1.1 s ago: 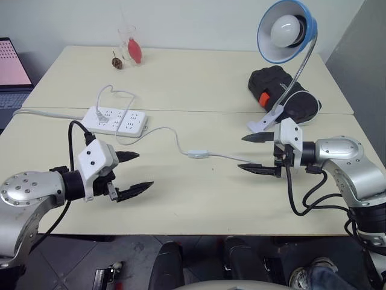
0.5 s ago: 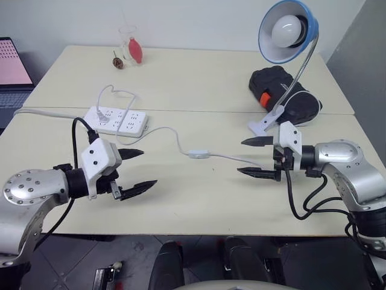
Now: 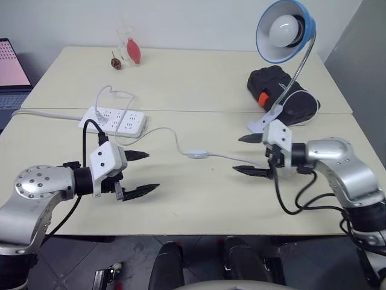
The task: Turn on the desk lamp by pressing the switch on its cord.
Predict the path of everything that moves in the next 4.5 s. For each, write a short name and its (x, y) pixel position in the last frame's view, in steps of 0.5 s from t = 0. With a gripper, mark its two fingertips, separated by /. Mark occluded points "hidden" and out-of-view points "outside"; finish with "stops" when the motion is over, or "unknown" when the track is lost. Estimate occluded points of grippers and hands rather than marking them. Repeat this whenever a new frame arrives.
left gripper: (150, 155)/(160, 184) (154, 156)/(163, 185) (157, 156)/(166, 185) (161, 153)/(170, 182) (169, 146)/(178, 175) (185, 143)/(192, 171) (190, 146)/(195, 168) (193, 154)/(196, 163) (191, 152)/(194, 164) (178, 142)/(183, 169)
right gripper: (238, 140)/(232, 167) (220, 142)/(216, 163) (207, 147)/(205, 162) (202, 149)/(201, 160) (203, 149)/(202, 157) (200, 152)/(200, 160) (199, 153)/(199, 161) (200, 152)/(200, 161) stops

